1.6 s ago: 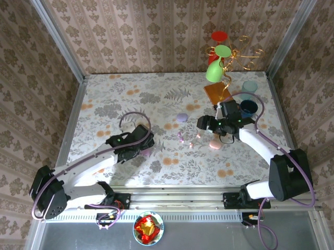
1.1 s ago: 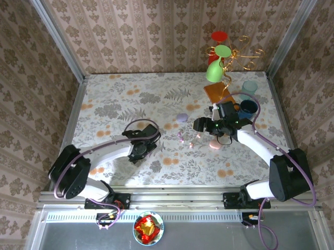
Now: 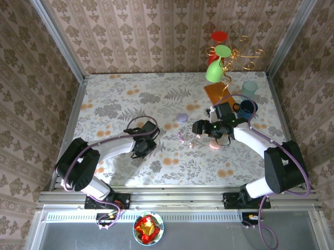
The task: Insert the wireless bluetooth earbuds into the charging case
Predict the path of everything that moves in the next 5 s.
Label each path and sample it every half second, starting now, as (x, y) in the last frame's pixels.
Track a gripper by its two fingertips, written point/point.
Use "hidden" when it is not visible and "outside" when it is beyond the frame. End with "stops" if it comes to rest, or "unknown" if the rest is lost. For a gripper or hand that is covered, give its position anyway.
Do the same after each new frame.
purple charging case: (148, 151) (158, 145) (169, 139) (179, 133) (179, 128) (179, 123) (181, 111) (182, 105) stops
robot's left gripper: (145, 152)/(150, 147) (156, 135)/(162, 136) (173, 132)/(177, 137) (177, 133)/(180, 138) (176, 134)/(179, 140) (172, 121)/(183, 135) (169, 114)/(180, 129) (174, 104)/(183, 120) (179, 102)/(186, 114) (182, 103)/(186, 112) (182, 103)/(187, 113)
robot's right gripper: (193, 130)/(205, 132) (191, 122)/(201, 126) (188, 121)/(195, 125) (181, 127)/(187, 130) (180, 130)/(181, 131) (182, 121)/(183, 122) (186, 106)/(187, 108) (187, 101)/(186, 103) (187, 101)/(186, 104) stops

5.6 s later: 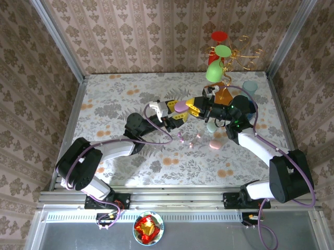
purple charging case: (182, 107) (182, 107) (176, 109) (174, 116) (174, 116) (172, 116) (161, 108) (153, 106) (145, 103) (142, 106) (141, 108)
robot's left gripper: (183, 104)/(187, 113) (184, 106)/(187, 112) (177, 107)/(180, 113) (176, 117)/(177, 123) (176, 117)/(177, 123) (175, 119)/(176, 126) (163, 110)/(165, 116) (150, 100)/(154, 105) (146, 104)/(150, 109) (143, 109)/(147, 114) (142, 109)/(146, 114)
robot's right gripper: (186, 103)/(186, 106) (186, 103)/(186, 107) (188, 104)/(190, 109) (180, 122)/(186, 113) (176, 117)/(184, 108) (177, 110)/(186, 103) (184, 110)/(193, 103) (184, 116)/(195, 115) (179, 135)/(190, 135) (176, 139)/(185, 139) (173, 138)/(181, 138)

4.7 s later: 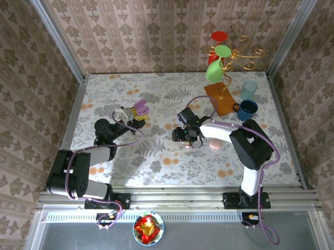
purple charging case: (141, 108) (140, 107) (133, 103) (129, 103) (129, 103) (129, 103) (131, 104) (141, 109) (150, 113) (160, 122) (165, 129)
purple earbud: (181, 140) (180, 140) hidden hidden hidden hidden hidden hidden hidden (178, 130) (173, 131)
robot's left gripper: (143, 109)/(147, 114) (142, 109)/(146, 114) (134, 105)/(139, 109) (131, 105)/(136, 108) (131, 105)/(136, 108) (131, 105)/(136, 108) (131, 105)/(136, 108) (132, 105)/(137, 109) (151, 115)/(154, 120) (164, 126)/(166, 132) (168, 132)/(169, 138)
robot's right gripper: (175, 138)/(183, 138) (172, 138)/(180, 138) (172, 136)/(181, 133) (178, 140)/(183, 136) (178, 141)/(182, 137) (178, 140)/(181, 137) (179, 140)/(181, 137) (181, 140)/(182, 138) (186, 132)/(189, 131) (182, 128)/(184, 128) (172, 130)/(174, 130)

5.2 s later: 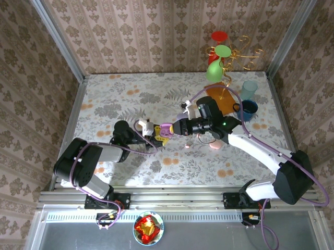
purple charging case: (166, 130) (166, 130) (166, 130) (166, 129) (156, 120) (153, 118) stops
purple earbud: (170, 131) (169, 131) (168, 132) (168, 132) (158, 123) (156, 120) stops
purple earbud: hidden (180, 135) hidden (180, 135) (180, 135) (180, 135) (179, 135) (179, 137) (178, 142) stops
robot's left gripper: (168, 132)/(169, 138) (168, 132)/(169, 138) (168, 132)/(169, 138) (168, 131)/(168, 137) (157, 121)/(160, 127) stops
robot's right gripper: (170, 129)/(172, 129) (169, 128)/(171, 128) (168, 131)/(171, 130) (171, 126)/(177, 125) (180, 128)/(187, 128) (175, 130)/(183, 130) (172, 129)/(179, 130) (173, 132)/(180, 133) (172, 139)/(179, 140) (172, 137)/(180, 138) (174, 141)/(180, 141)

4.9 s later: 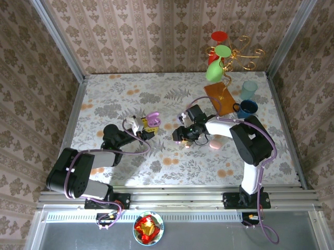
purple charging case: (153, 120) (153, 120) (154, 120) (154, 121) (154, 121) (155, 121) (159, 121) (163, 121) (166, 122) stops
purple earbud: (156, 122) (156, 122) (156, 122) (156, 123) (156, 123) (157, 123) (161, 123) (164, 122) hidden hidden hidden
purple earbud: (178, 142) hidden hidden hidden (178, 144) (179, 141) (181, 132) (180, 125) hidden hidden (165, 124)
robot's left gripper: (155, 121)/(158, 126) (155, 121)/(158, 127) (155, 121)/(158, 127) (155, 122)/(158, 127) (155, 122)/(158, 127) (155, 122)/(158, 127) (160, 123)/(163, 129) (164, 121)/(168, 126) (167, 122)/(171, 127) stops
robot's right gripper: (173, 139)/(180, 140) (174, 143)/(181, 144) (176, 137)/(181, 137) (173, 139)/(178, 139) (175, 142)/(179, 141) (177, 141)/(179, 141) (183, 126)/(186, 126) (174, 120)/(176, 119) (166, 121)/(169, 121) (166, 122)/(168, 122) (168, 120)/(173, 119)

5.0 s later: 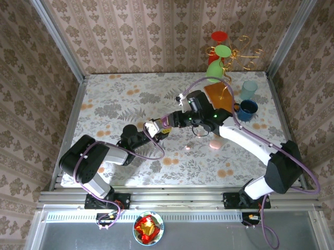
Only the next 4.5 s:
purple charging case: (167, 121) (168, 124) (166, 122) (165, 119) (164, 116) (164, 117) (160, 121) (157, 125) stops
robot's left gripper: (167, 122)/(171, 127) (169, 124)/(172, 130) (166, 121)/(170, 127) (165, 116)/(168, 121) (164, 114)/(168, 120) (160, 111)/(171, 127) (154, 117)/(166, 132) (150, 126)/(163, 140) (164, 130)/(172, 147) (195, 129)/(197, 147)
robot's right gripper: (168, 120)/(173, 118) (164, 113)/(168, 113) (169, 121)/(174, 120) (170, 117)/(176, 121) (166, 113)/(166, 115) (172, 114)/(173, 115) (177, 115)/(179, 116) (159, 121)/(162, 122) (165, 118)/(173, 120) (211, 120)/(220, 124)

